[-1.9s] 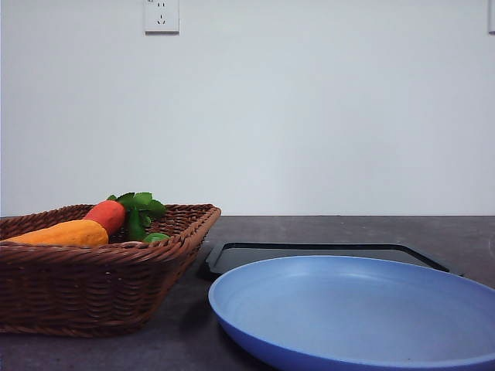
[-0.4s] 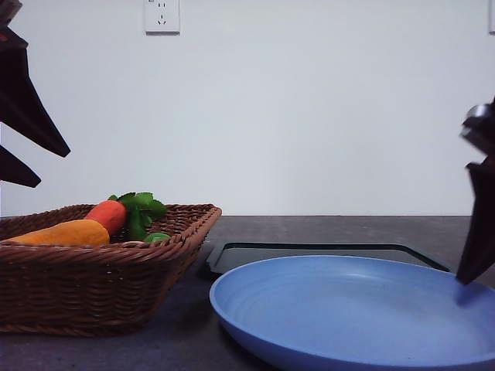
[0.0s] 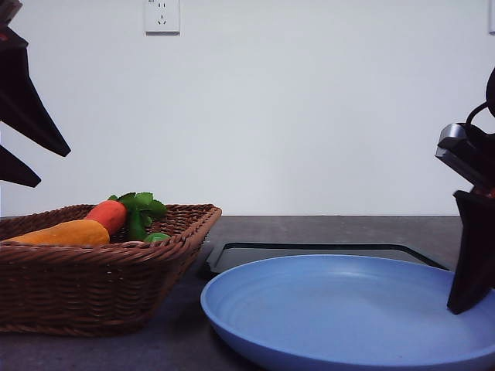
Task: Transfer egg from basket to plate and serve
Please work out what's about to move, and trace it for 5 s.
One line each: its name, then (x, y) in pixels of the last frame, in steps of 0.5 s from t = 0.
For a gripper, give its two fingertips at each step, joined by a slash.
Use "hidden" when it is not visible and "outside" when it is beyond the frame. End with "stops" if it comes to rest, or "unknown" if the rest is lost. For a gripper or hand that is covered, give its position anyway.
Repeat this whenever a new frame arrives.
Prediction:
blue plate: (354, 315) (369, 288) (402, 222) (408, 215) (408, 216) (409, 221) (410, 226) (385, 223) (385, 230) (381, 262) (343, 232)
brown egg: (133, 262) (133, 262) (133, 262) (133, 262) hidden hidden (190, 128) (304, 104) (322, 184) (326, 239) (342, 225)
left gripper: (68, 154)/(39, 184) (104, 141)/(60, 190) (161, 217)/(113, 247) (165, 251)/(112, 266) (154, 250)/(110, 257) (187, 186)/(136, 192) (220, 121)/(162, 126) (343, 85)/(275, 114) (365, 178)/(294, 187) (329, 63)/(279, 100) outside
right gripper: (453, 311)/(473, 332) (473, 269)/(487, 288) outside outside outside outside outside outside outside (489, 264)/(493, 278) (421, 231)/(432, 237)

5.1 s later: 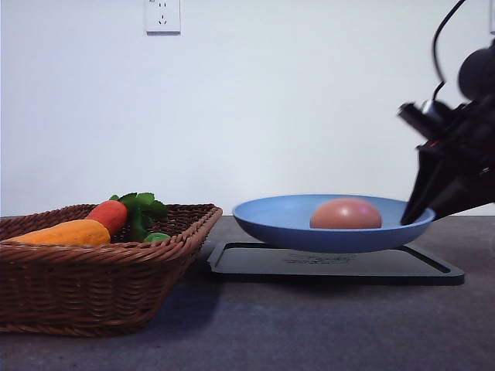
blue plate: (333, 223) (329, 232) (325, 240) (321, 249) stops
brown egg: (346, 219) (342, 227) (339, 236) (336, 244) stops
right gripper: (405, 223)/(416, 227) (412, 190)/(422, 193) (420, 156)/(427, 160) (428, 122)/(432, 126) (435, 108)/(439, 112) (442, 93)/(446, 98) (448, 82)/(451, 87) stops

